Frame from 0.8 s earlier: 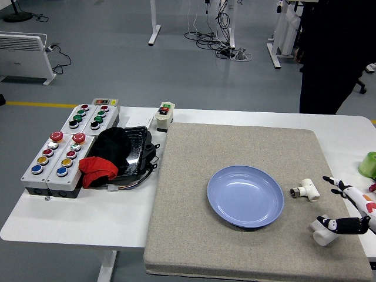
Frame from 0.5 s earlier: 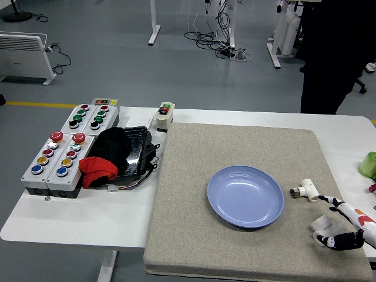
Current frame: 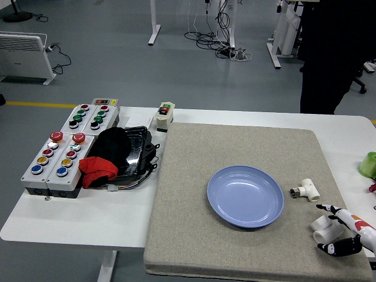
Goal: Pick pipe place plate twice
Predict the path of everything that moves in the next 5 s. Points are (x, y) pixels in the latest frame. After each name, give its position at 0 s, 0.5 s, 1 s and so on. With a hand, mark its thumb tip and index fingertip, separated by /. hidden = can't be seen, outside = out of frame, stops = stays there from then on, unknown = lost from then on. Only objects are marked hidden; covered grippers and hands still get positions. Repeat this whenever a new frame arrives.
white plastic pipe tee: (327, 230) (328, 232) (309, 202) (270, 191) (254, 195) stops
white pipe valve with metal end: (307, 190) (307, 190) (307, 190) (307, 190) (307, 190) (307, 190) (307, 190) (307, 190) (308, 186) (287, 169) (250, 170)
white and black robot hand: (318, 246)/(317, 206) (315, 237)/(311, 213) (295, 206)/(293, 184) (258, 199)/(253, 179) (255, 199)/(248, 167) (284, 199)/(281, 164) (300, 198)/(301, 166) (304, 197)/(302, 169) (305, 193)/(301, 172) (285, 176)/(280, 157) (249, 177)/(241, 158)
human hand on the left: outside outside outside (288, 59)/(285, 57) (302, 62)/(300, 59) (304, 70)/(300, 67) outside (313, 75)/(310, 72) (313, 73)/(311, 70) (310, 73)/(307, 71) (307, 74)/(304, 71)
human hand on the right: outside outside outside (352, 94)/(355, 97) (356, 97)/(360, 101) (345, 104)/(349, 107) (331, 104)/(336, 108) (325, 107)/(333, 111) (327, 110)/(334, 114) (327, 111)/(333, 115) (322, 104)/(327, 108)

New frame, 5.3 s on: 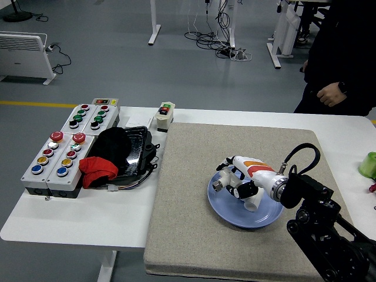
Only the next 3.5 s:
white plastic pipe tee: (251, 196) (251, 196) (251, 196) (251, 196) (251, 196) (262, 184) (302, 180) (330, 202)
white pipe valve with metal end: (227, 180) (227, 190) (227, 190) (227, 190) (227, 190) (239, 176) (283, 182) (320, 221)
white and black robot hand: (227, 187)/(217, 169) (227, 193)/(220, 151) (261, 157)/(266, 116) (336, 134)/(350, 113) (356, 140)/(371, 123) (362, 138)/(375, 120) (364, 137)/(375, 119) outside
human hand on the left: (305, 73)/(303, 70) (277, 72)/(273, 70) (268, 73)/(264, 71) outside outside outside outside outside
human hand on the right: (317, 96)/(321, 100) (309, 97)/(311, 101) (319, 102)/(321, 105) (282, 108)/(287, 113) (239, 173)/(245, 185) (235, 170)/(235, 187) (274, 176)/(285, 188) (304, 204)/(321, 215)

